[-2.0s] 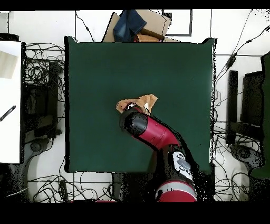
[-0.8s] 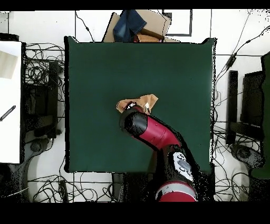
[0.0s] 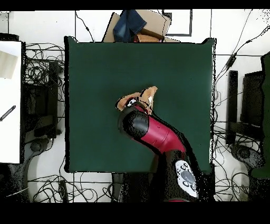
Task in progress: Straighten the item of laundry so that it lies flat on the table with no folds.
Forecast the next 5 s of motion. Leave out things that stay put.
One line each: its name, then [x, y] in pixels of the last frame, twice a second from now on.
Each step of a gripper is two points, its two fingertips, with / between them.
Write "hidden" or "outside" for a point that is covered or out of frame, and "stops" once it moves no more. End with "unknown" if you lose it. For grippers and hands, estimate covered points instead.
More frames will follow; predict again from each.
tan cloth: [137, 106] [136, 104] [134, 105] [131, 106] [129, 108] [126, 110] [125, 111] [125, 111] [125, 111] [125, 111] [127, 112]
gripper: [139, 103]/[140, 103] [139, 100]/[140, 101] [137, 102]/[138, 103] [135, 104]/[136, 105] [133, 107]/[133, 107] [130, 111]/[131, 111] [130, 111]/[131, 111] stops

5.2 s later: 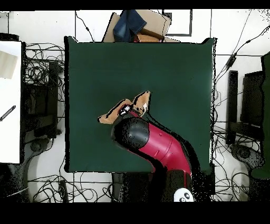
tan cloth: [128, 112] [130, 114] [130, 115] [130, 115] [132, 115] [136, 115] [140, 115] [139, 114] stops
gripper: [135, 111]/[136, 112] [136, 113]/[137, 113] [137, 113]/[137, 113] [137, 113]/[137, 113] [139, 112]/[139, 113] [149, 112]/[150, 113] [152, 112]/[153, 113] [147, 107]/[154, 113] [148, 106]/[154, 112] [146, 104]/[153, 110] [139, 98]/[147, 103]

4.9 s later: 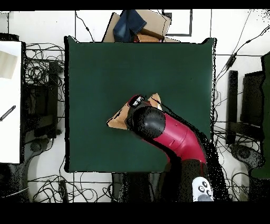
gripper: [141, 100]/[149, 106] [139, 94]/[147, 100] [139, 93]/[147, 99] [141, 93]/[149, 99] [142, 93]/[150, 99] [142, 93]/[150, 99] [147, 92]/[154, 98] [147, 91]/[154, 97] [142, 90]/[149, 96] [139, 88]/[148, 94] [140, 88]/[148, 94]

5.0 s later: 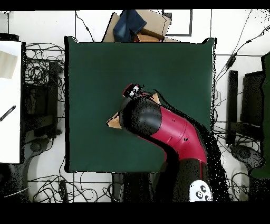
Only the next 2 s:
gripper: [140, 88]/[148, 94] [144, 85]/[151, 90] [149, 88]/[149, 88] [147, 88]/[147, 88] [145, 89]/[145, 89]

